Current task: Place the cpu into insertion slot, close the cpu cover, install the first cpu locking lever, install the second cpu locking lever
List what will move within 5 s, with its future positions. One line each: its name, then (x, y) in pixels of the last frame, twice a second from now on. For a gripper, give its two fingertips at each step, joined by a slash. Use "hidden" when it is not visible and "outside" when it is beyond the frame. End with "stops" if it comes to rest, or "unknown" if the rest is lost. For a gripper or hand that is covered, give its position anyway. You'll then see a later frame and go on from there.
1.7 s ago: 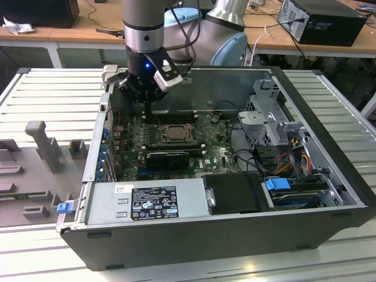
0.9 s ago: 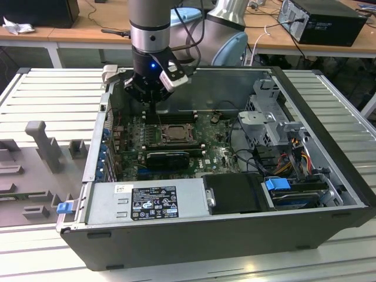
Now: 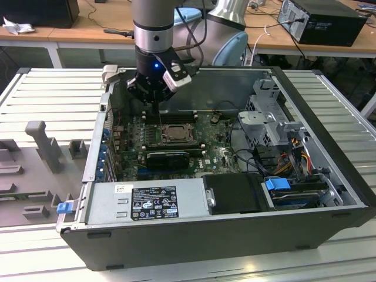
first metal CPU locking lever: (160, 116) (161, 116) (161, 116) (162, 116) (162, 116) (170, 118) (173, 119) stops
gripper: (155, 113)/(155, 113) (157, 113)/(157, 113) (158, 113)/(158, 113) (159, 113)/(159, 113) (159, 113)/(159, 113) (160, 113)/(160, 113) stops

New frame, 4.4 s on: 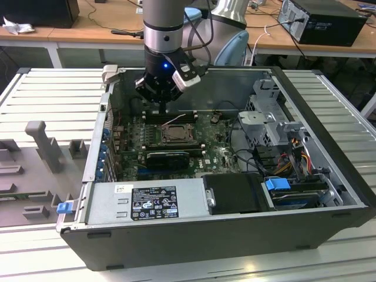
gripper: (162, 113)/(162, 113) (163, 113)/(163, 113) (163, 113)/(163, 113) (165, 113)/(165, 113) (167, 114)/(167, 114) (169, 114)/(169, 114) (169, 114)/(169, 114) (169, 117)/(169, 117) (170, 118)/(170, 118) (172, 118)/(172, 118) (175, 118)/(174, 118)

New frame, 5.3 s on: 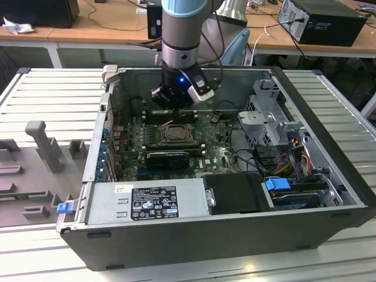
gripper: (175, 119)/(175, 119) (177, 119)/(177, 119) (178, 118)/(178, 118) (180, 118)/(180, 118) (182, 119)/(181, 119) (182, 120)/(182, 120) (182, 121)/(182, 121) (182, 123)/(182, 123) (182, 124)/(182, 124) (182, 124)/(182, 124) (182, 121)/(182, 121)

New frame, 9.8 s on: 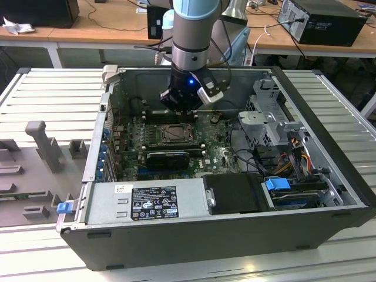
gripper: (183, 121)/(182, 121) (183, 121)/(182, 121) (183, 120)/(182, 120) (183, 119)/(182, 119) (183, 118)/(183, 118) (184, 123)/(183, 123) (184, 124)/(184, 124) (184, 131)/(184, 131) (183, 135)/(183, 135) (177, 137)/(177, 137) (170, 139)/(170, 139)

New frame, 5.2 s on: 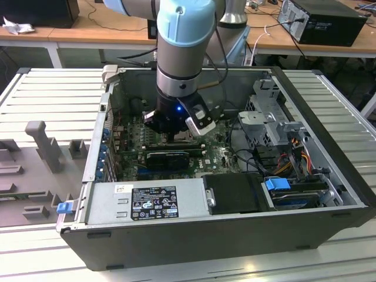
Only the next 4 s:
gripper: (170, 140)/(170, 140) (170, 143)/(169, 143) (165, 144)/(165, 144) (163, 142)/(163, 142) (161, 144)/(161, 144) (161, 143)/(160, 143) (160, 143)/(159, 143) (160, 138)/(159, 138) (159, 135)/(159, 135)

